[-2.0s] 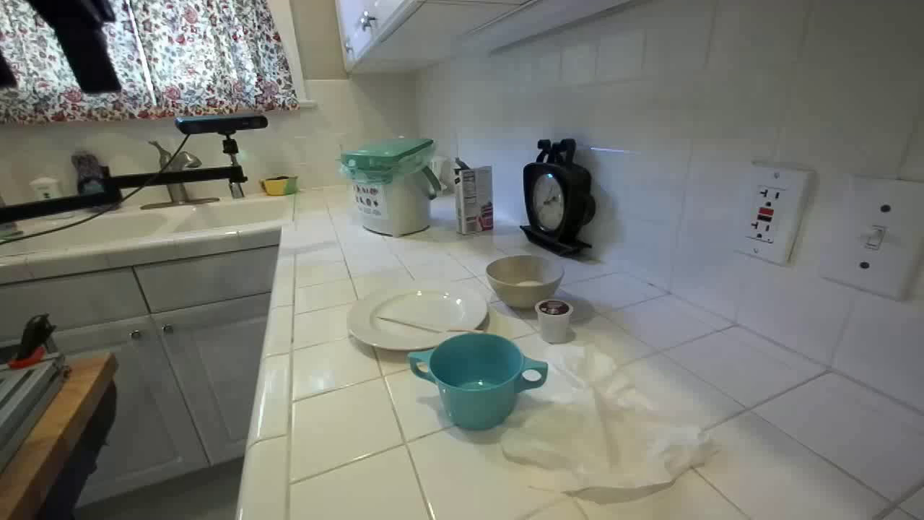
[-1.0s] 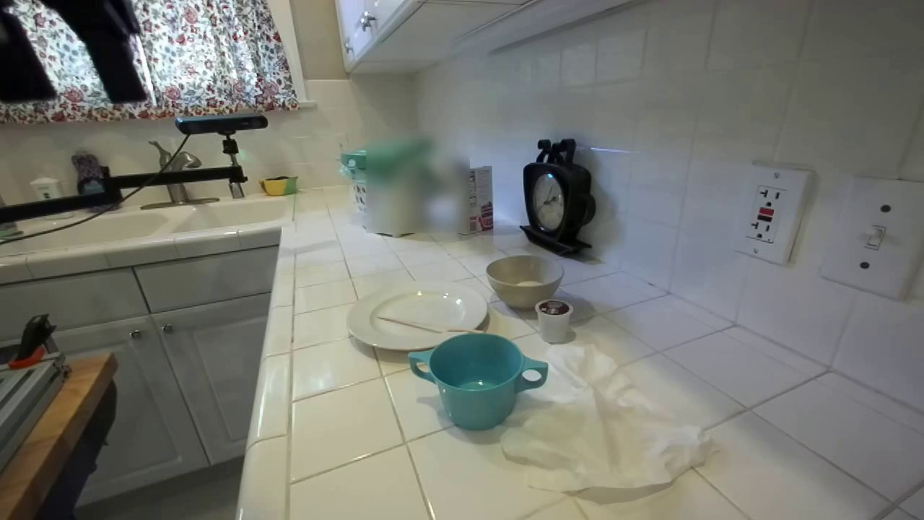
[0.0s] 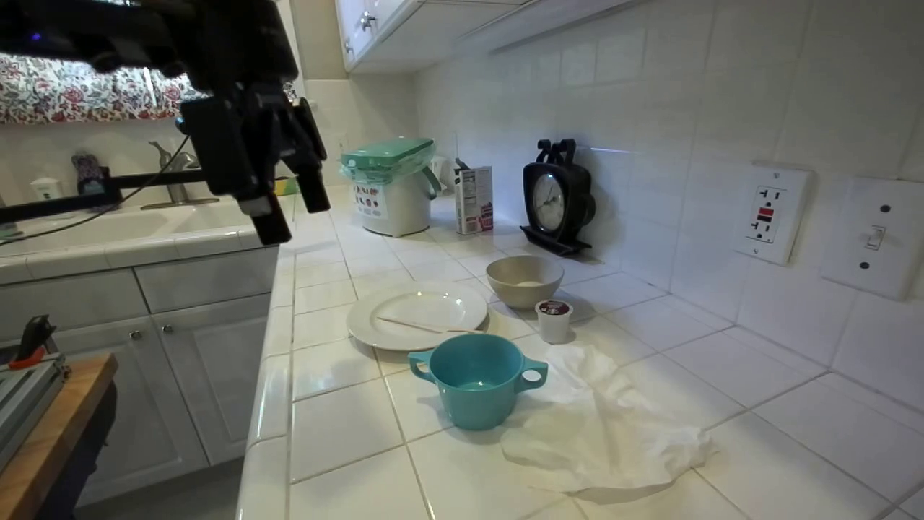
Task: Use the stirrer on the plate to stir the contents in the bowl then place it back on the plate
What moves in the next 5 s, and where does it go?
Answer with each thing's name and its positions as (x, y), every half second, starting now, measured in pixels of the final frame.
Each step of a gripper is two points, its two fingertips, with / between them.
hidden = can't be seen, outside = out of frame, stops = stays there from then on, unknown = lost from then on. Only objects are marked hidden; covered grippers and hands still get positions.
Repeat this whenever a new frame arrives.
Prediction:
gripper: (279, 241)/(318, 213) (324, 271)/(356, 235) (325, 284)/(359, 247) (372, 326)/(401, 283) (420, 328)/(439, 288) (446, 332)/(460, 295) (461, 338)/(474, 301) (467, 341)/(480, 309) (471, 343)/(482, 318) (474, 347)/(483, 327) (480, 342)/(481, 339)

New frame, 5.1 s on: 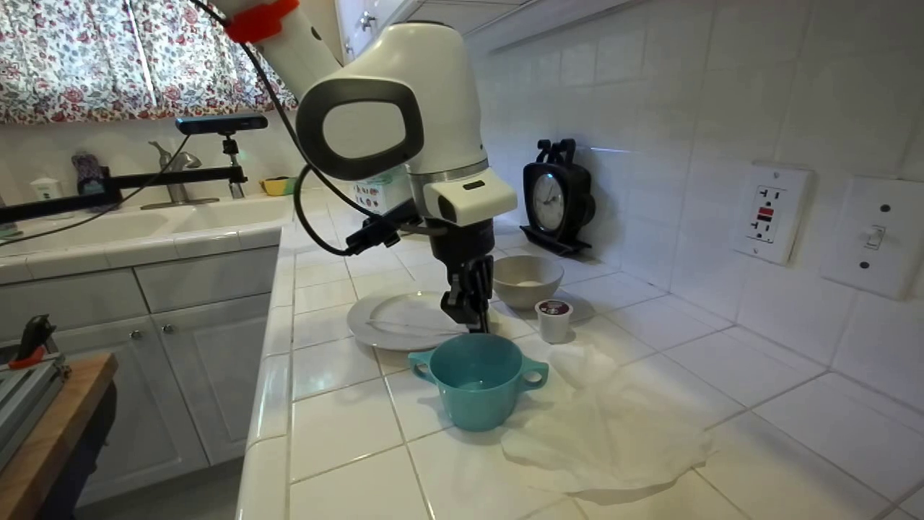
thin wooden stirrer: (435, 331) (444, 327) (475, 294) (498, 275) (522, 246) (538, 233) (549, 235) (557, 245) (564, 253) stops
gripper: (480, 342)/(481, 340) (489, 335)/(490, 332) (520, 290)/(521, 288) (536, 255)/(537, 252) (553, 218)/(553, 216) (570, 202)/(570, 200) (589, 199)/(589, 196) (599, 200)/(599, 198) (600, 211)/(600, 209) (604, 205)/(604, 203) (592, 199)/(591, 197)

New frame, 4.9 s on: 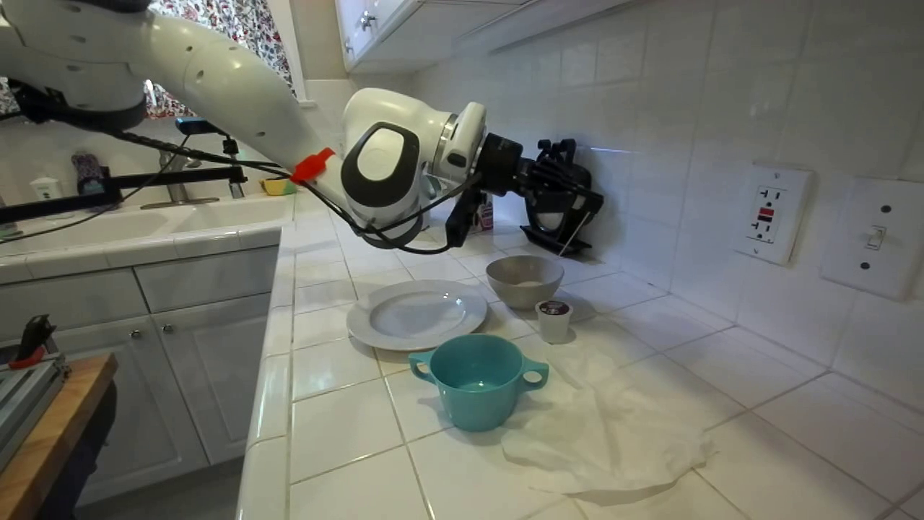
thin wooden stirrer: (564, 250) (566, 252) (567, 254) (566, 255) (556, 254) (547, 253) (546, 253) (550, 252) (554, 252) (547, 251) (532, 251)
gripper: (597, 202)/(597, 200) (587, 200)/(587, 198) (595, 217)/(595, 216) (603, 207)/(604, 205) (594, 212)/(594, 210) (578, 213)/(578, 211) (575, 216)/(576, 214) (584, 212)/(585, 210) (585, 213)/(586, 211) (580, 206)/(580, 205) (558, 204)/(557, 203)

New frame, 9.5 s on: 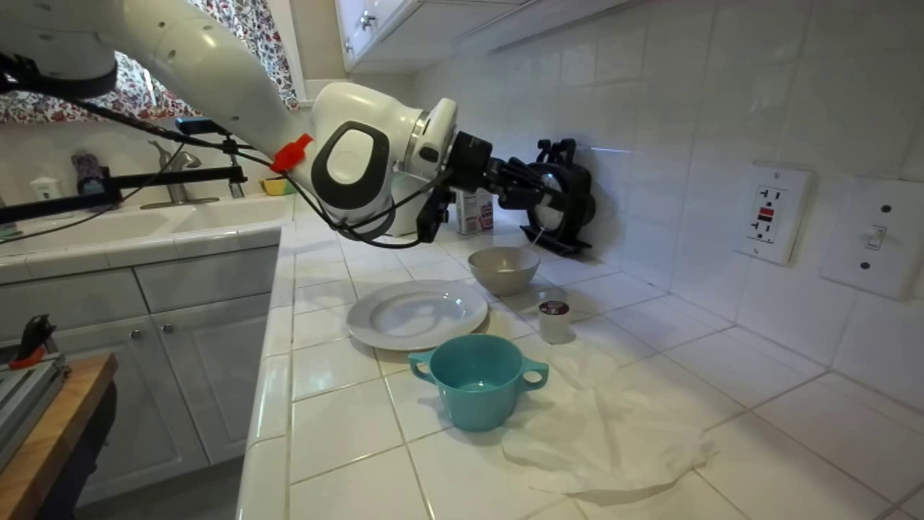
thin wooden stirrer: (527, 248) (524, 245) (521, 242) (525, 238) (533, 236) (537, 240) (512, 268) (500, 291) (483, 302) (467, 313) (456, 318)
gripper: (563, 201)/(563, 200) (559, 202)/(558, 201) (556, 196)/(555, 194) (559, 197)/(558, 195) (587, 187)/(587, 185) (581, 204)/(582, 202) (563, 245)/(563, 243) (554, 277)/(554, 275) (538, 295)/(539, 293) (521, 312)/(522, 310) (511, 322)/(512, 320)

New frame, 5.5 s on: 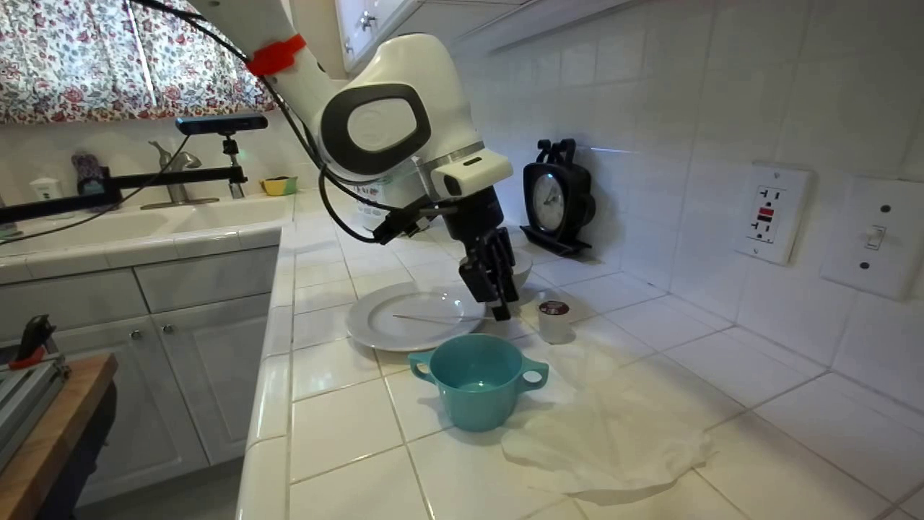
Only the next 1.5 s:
gripper: (505, 319)/(512, 303) (494, 298)/(507, 271) (459, 266)/(472, 242) (408, 247)/(418, 223)

